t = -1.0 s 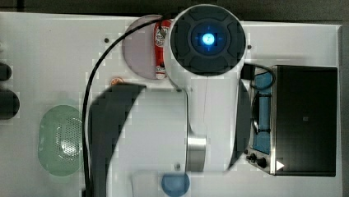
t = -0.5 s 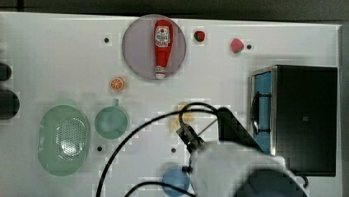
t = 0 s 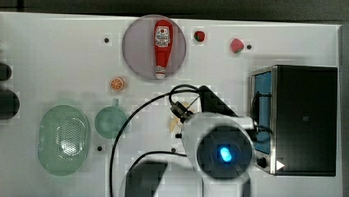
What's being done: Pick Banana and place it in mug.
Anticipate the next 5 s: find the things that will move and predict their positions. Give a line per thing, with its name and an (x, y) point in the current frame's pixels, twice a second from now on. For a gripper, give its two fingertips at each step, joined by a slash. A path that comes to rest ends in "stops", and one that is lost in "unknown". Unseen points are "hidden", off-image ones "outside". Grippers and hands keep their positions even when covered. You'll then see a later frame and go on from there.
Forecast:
yellow peeled banana: (181, 116) hidden hidden hidden hidden hidden hidden hidden (107, 132) (112, 126) (118, 126)
gripper: (207, 136)/(183, 114) (197, 134)/(174, 126) (192, 122)/(170, 118) (189, 125)/(175, 122) (187, 120)/(178, 119) (194, 125)/(183, 123) (198, 115)/(184, 112) (148, 126)/(135, 123) (105, 136)/(94, 132) (108, 126)/(98, 121) (122, 129)/(107, 119)

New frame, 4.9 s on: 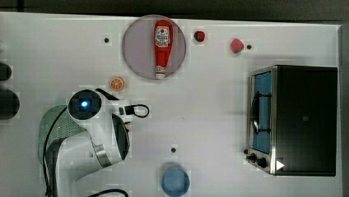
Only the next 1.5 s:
gripper: (120, 130)/(107, 123) (117, 125)/(97, 111) (125, 124)/(104, 108) (170, 119)/(148, 89)

